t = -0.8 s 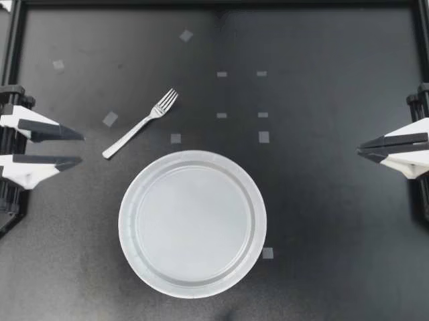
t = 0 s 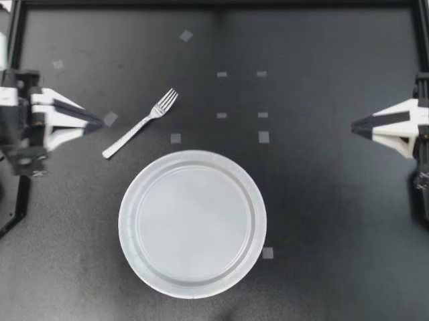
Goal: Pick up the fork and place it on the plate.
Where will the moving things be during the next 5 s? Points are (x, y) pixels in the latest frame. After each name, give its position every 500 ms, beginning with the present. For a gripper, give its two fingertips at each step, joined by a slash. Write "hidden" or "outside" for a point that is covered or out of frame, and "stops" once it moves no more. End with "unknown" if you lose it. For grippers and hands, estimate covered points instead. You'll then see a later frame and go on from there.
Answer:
silver fork: (142, 123) (142, 123) (142, 123) (142, 123) (142, 123) (148, 117) (176, 88) (203, 59) (215, 71) (217, 74) (218, 76)
robot's left gripper: (97, 123)/(97, 123) (121, 137)/(126, 145) (131, 117)/(146, 139) (137, 111)/(151, 131) (138, 112)/(150, 130) (143, 121)/(144, 123) (184, 15)/(185, 17) (196, 63)/(196, 65) (211, 77)/(211, 80) (211, 81)/(211, 84) (215, 80)/(215, 83)
robot's right gripper: (359, 125)/(359, 125) (355, 140)/(358, 119) (353, 143)/(356, 122) (353, 148)/(355, 127) (353, 149)/(356, 128) (354, 148)/(356, 128) (342, 137)/(342, 109) (231, 139)/(231, 111) (217, 142)/(215, 109) (214, 141)/(214, 109) (216, 133)/(215, 101)

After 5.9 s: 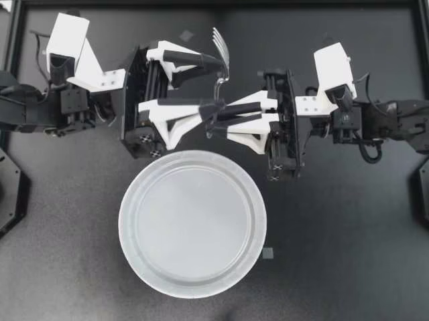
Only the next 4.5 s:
silver fork: (219, 80) (281, 115) (308, 203) (291, 223) (279, 228) (281, 231) stops
robot's left gripper: (219, 59)/(218, 114) (173, 85)/(176, 136) (147, 82)/(152, 133) (146, 83)/(151, 133) (135, 82)/(138, 134) (130, 83)/(133, 134) (129, 84)/(132, 135) (128, 85)/(132, 138) (126, 86)/(130, 140) (108, 81)/(109, 137)
robot's right gripper: (214, 120)/(215, 115) (314, 141)/(315, 137) (351, 235)/(351, 231) (324, 242)/(326, 238) (314, 246)/(316, 243) (306, 255)/(315, 238) (295, 245)/(307, 221) (245, 207)/(249, 177) (252, 195)/(252, 164) (254, 195)/(254, 164)

